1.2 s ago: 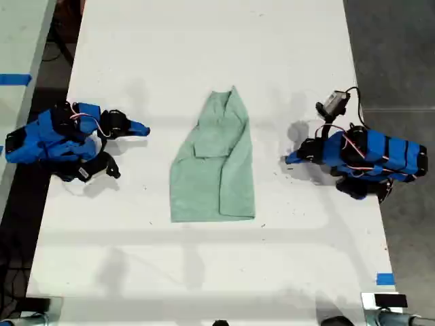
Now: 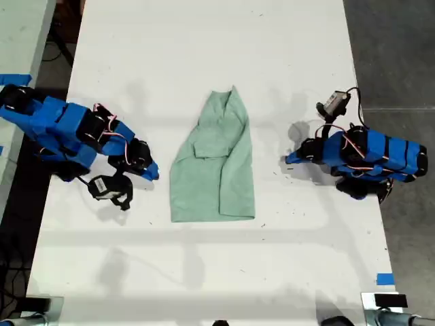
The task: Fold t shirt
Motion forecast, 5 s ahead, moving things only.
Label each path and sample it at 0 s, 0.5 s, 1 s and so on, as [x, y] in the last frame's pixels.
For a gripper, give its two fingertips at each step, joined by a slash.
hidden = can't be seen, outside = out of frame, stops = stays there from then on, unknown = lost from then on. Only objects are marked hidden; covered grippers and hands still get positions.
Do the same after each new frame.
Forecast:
robot's left gripper: [156, 177]/[156, 177] [167, 191]/[179, 190] [174, 187]/[175, 187] [185, 178]/[185, 178] [226, 172]/[226, 172] [229, 178]/[238, 178] [193, 132]/[193, 132] [151, 135]/[152, 135] stops

